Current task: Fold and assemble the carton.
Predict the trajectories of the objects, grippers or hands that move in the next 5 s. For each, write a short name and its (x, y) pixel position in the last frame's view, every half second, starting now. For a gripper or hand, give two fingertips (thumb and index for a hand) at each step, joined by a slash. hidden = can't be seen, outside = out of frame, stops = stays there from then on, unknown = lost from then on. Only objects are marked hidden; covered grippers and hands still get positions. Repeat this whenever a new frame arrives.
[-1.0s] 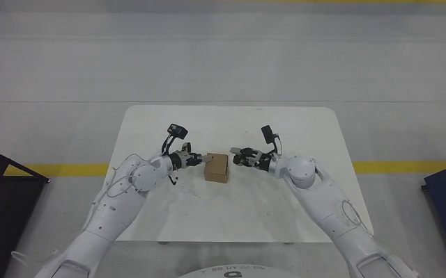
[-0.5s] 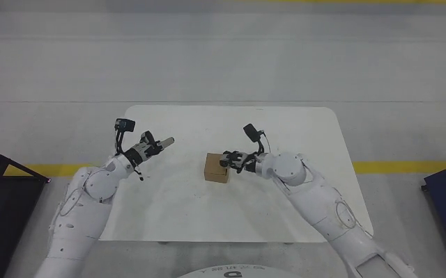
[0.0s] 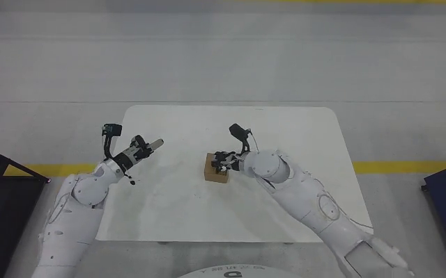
robot's left gripper: (143, 139)/(164, 142) (143, 139)/(164, 142) (143, 139)/(164, 142) (143, 139)/(164, 142) (143, 139)/(164, 142) (143, 139)/(164, 142) (163, 149)/(190, 166) (190, 161)/(195, 166) (205, 154)/(214, 162) (168, 133)/(196, 148) (168, 133)/(197, 149)
robot's right gripper: (211, 157)/(212, 157) (212, 155)/(212, 155) (212, 154)/(213, 154) (236, 151)/(237, 151) (224, 162)/(224, 162) (215, 165)/(215, 165) (218, 161)/(218, 162) (222, 160)/(222, 160) (230, 156)/(231, 156) (229, 160)/(229, 160) (261, 138)/(263, 144)

